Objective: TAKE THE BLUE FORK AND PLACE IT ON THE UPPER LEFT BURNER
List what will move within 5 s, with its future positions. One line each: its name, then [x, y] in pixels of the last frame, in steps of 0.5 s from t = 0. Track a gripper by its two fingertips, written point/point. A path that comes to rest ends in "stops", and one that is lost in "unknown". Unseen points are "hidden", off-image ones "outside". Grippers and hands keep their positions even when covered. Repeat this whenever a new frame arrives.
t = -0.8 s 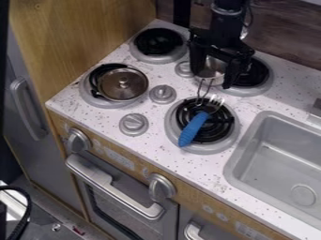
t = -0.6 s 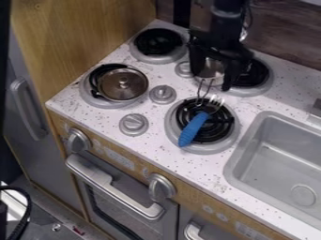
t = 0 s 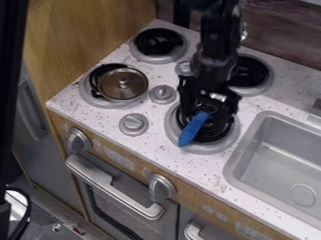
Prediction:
blue-handled fork: [200, 121] [202, 125] [202, 126] [203, 126] [200, 124] [199, 121] [174, 88] [159, 62] [162, 47] [165, 35] [160, 45]
black robot gripper: [185, 121]/[218, 133] [179, 136]/[209, 147] [178, 140]/[204, 150] [179, 140]/[201, 150] [178, 139]/[194, 146] [178, 136]/[195, 143] [155, 105]/[172, 110] [142, 80]/[159, 83] [147, 64]/[164, 66] [150, 51]/[168, 53] [142, 62]/[165, 65]

